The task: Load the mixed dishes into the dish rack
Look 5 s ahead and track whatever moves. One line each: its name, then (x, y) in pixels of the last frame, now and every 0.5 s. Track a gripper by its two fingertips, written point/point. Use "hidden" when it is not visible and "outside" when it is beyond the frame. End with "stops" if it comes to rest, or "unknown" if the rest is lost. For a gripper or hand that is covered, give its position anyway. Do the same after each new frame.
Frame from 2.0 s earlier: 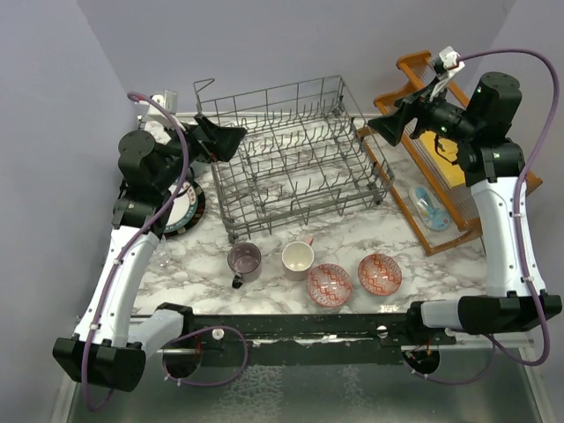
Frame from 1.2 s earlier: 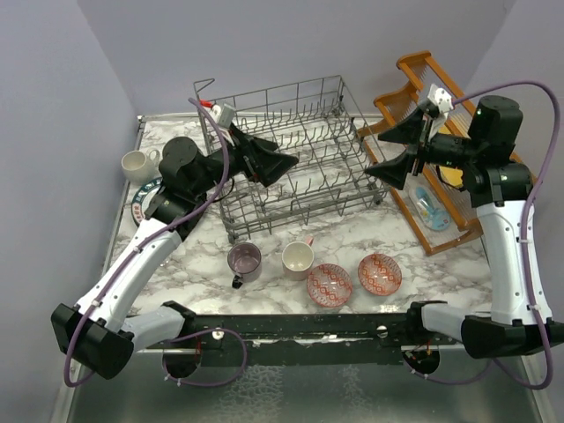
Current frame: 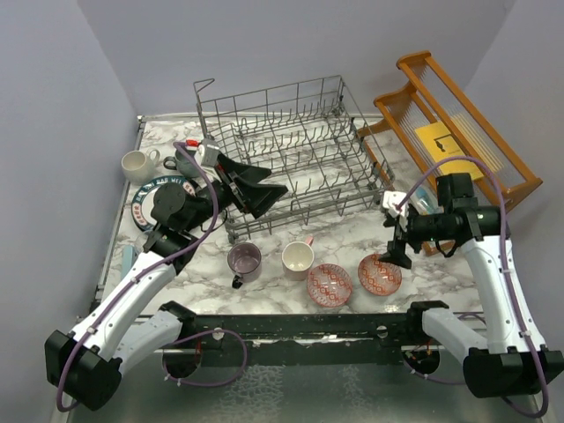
red patterned bowl: (380, 274) (380, 274) (380, 274) (381, 271) (383, 263) (384, 249) (382, 225) (375, 197) (370, 173) (358, 150) (338, 132)
robot's left gripper: (272, 170)/(287, 187) (273, 173)/(287, 189) (273, 173)/(287, 189) (274, 174)/(288, 189) (276, 175)/(289, 189) (277, 174)/(290, 189) (284, 177)/(298, 191) (282, 173)/(298, 187) (279, 163)/(298, 172) (273, 156)/(297, 163) (225, 160)/(258, 165)
robot's right gripper: (379, 257)/(384, 225) (380, 268)/(386, 240) (380, 262)/(384, 241) (380, 260)/(381, 252) (380, 256)/(380, 253) (385, 234)/(385, 231) (382, 207)/(383, 205) (376, 181)/(377, 178) (371, 160)/(372, 158) (370, 134)/(372, 132) (352, 118)/(354, 116)

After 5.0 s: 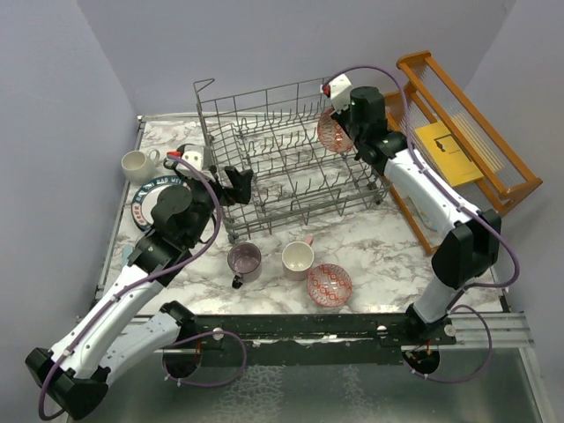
red patterned bowl: (337, 130) (349, 129) (353, 131) hidden hidden hidden (357, 140) (357, 148) (355, 156) stops
robot's left gripper: (219, 165)/(252, 170) (204, 174)/(239, 178) (211, 162)/(245, 168) (212, 161)/(247, 168) (210, 162)/(245, 169) (211, 163)/(246, 169) (212, 163)/(247, 170) stops
robot's right gripper: (355, 115)/(357, 113) (366, 112)/(368, 111) (370, 119)/(372, 117) (368, 121)/(370, 120) (367, 127)/(368, 125) (361, 131)/(362, 129) (362, 126)/(364, 124) (361, 132)/(361, 130) (355, 146)/(355, 144) (353, 150)/(354, 148) (352, 140)/(352, 138)

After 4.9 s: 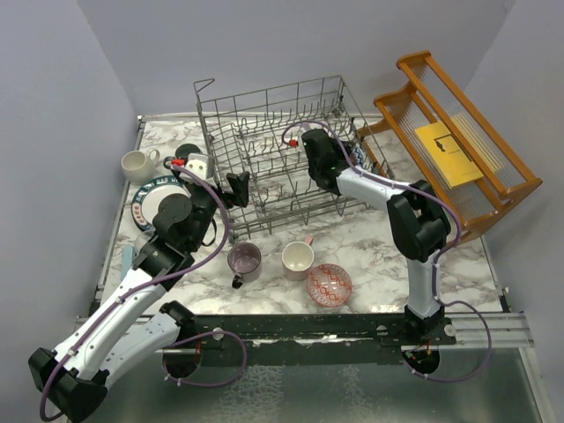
red patterned bowl: (353, 158) (354, 144) (355, 146) (353, 153) (350, 160) hidden hidden (348, 163) stops
robot's left gripper: (215, 165)/(249, 172) (215, 165)/(249, 172) (216, 166)/(250, 173) (219, 166)/(252, 173) (222, 167)/(255, 174) (222, 167)/(255, 174) (224, 166)/(257, 174) (226, 165)/(259, 173) (233, 164)/(264, 172) (254, 156)/(282, 162) (324, 164)/(343, 175)
robot's right gripper: (352, 144)/(353, 142) (353, 126)/(353, 124) (354, 126)/(355, 125) (354, 137)/(355, 136) (351, 151)/(354, 143) (349, 155)/(355, 141) (346, 147)/(358, 127) (326, 154)/(342, 134) (324, 156)/(342, 141) (309, 144)/(324, 129) (301, 109)/(303, 102)

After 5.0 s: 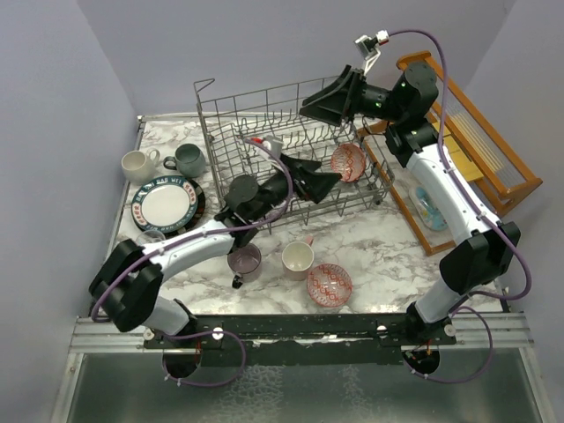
robot's left gripper: (323, 163)/(341, 175) (361, 170)/(372, 192) (375, 158)/(385, 182) (368, 162)/(380, 191) (369, 162)/(381, 193) (361, 156)/(376, 186) (357, 158)/(373, 186) (352, 155)/(371, 180) (347, 152)/(366, 178) stops
robot's right gripper: (301, 109)/(303, 102) (301, 106)/(302, 98) (292, 114)/(293, 101) (291, 106)/(297, 100) (299, 106)/(305, 96) (286, 99)/(289, 94) (287, 102)/(289, 96) (278, 101)/(277, 100) (276, 112)/(275, 113) stops

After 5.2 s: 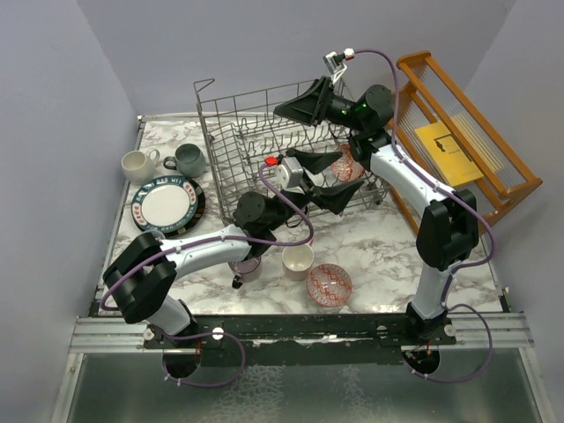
robot's left gripper: (344, 153)/(363, 178) (343, 152)/(362, 177) (341, 149)/(360, 174) (338, 151)/(356, 176) (333, 148)/(352, 172) (333, 147)/(351, 171) (333, 148)/(351, 171) (335, 149)/(352, 173) (336, 150)/(352, 175) (349, 156)/(362, 185) (345, 170)/(361, 202)
robot's right gripper: (275, 110)/(274, 109) (274, 107)/(274, 106) (274, 106)/(274, 104) (272, 106)/(273, 104) (270, 103)/(271, 101) (268, 102)/(270, 102) (268, 103)/(270, 103) (267, 104)/(269, 103) (270, 104)/(273, 100) (283, 113)/(285, 106) (292, 91)/(298, 82)

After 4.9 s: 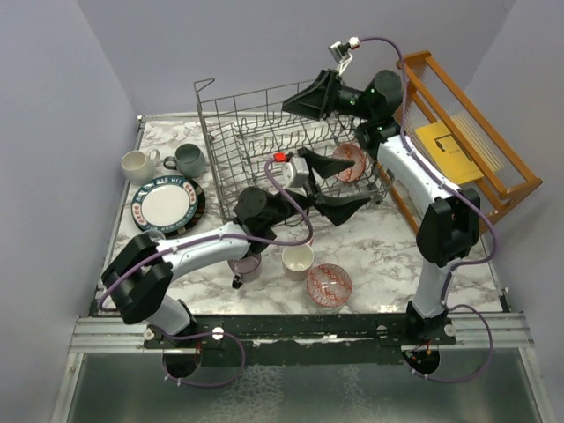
red patterned bowl: (348, 163) (348, 163) (348, 163) (348, 163) (348, 163) (348, 163) (348, 163) (348, 162) (347, 151) (341, 147) (338, 139)
robot's left gripper: (356, 163)/(371, 196) (296, 153)/(321, 180) (241, 128)/(269, 141) (213, 151)/(245, 163) (205, 156)/(237, 166) (204, 155)/(236, 166) (205, 155)/(236, 165) (204, 156)/(236, 166) (205, 156)/(235, 166) (209, 155)/(239, 166) (240, 138)/(262, 148)
robot's right gripper: (283, 106)/(283, 102) (314, 92)/(333, 63) (322, 137)/(342, 114) (332, 142)/(353, 123) (345, 147)/(361, 133) (347, 152)/(360, 140) (354, 156)/(360, 150) (359, 149)/(360, 147) (360, 134)/(361, 133) (356, 130)/(357, 129) (352, 123)/(353, 122)

